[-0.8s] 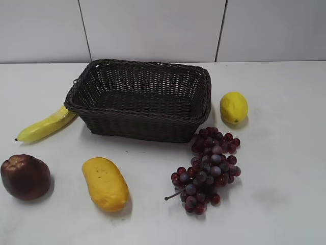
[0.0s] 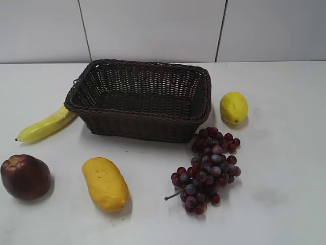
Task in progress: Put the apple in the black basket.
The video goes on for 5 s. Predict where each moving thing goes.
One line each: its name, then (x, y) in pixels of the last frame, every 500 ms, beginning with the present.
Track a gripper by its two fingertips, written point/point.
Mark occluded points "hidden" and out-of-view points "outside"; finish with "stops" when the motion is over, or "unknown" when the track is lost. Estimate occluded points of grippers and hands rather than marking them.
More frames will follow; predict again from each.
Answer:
dark red apple: (25, 177) (25, 177) (25, 177) (25, 177) (24, 178) (22, 178) (37, 101) (84, 53) (116, 86) (124, 98) (126, 99)
robot's left gripper: outside outside outside/(5, 172) outside/(30, 183) (8, 181)/(39, 190) (6, 187)/(35, 195) (7, 104)/(39, 108) (76, 39)/(105, 42) (113, 91)/(136, 96) (119, 96)/(144, 101) (114, 65)/(141, 71)

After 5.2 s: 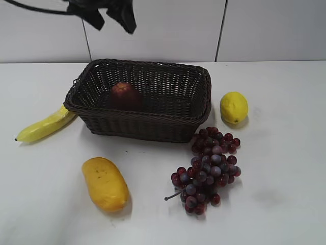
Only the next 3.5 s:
robot's left gripper: (109, 28)/(138, 34) outside outside stops

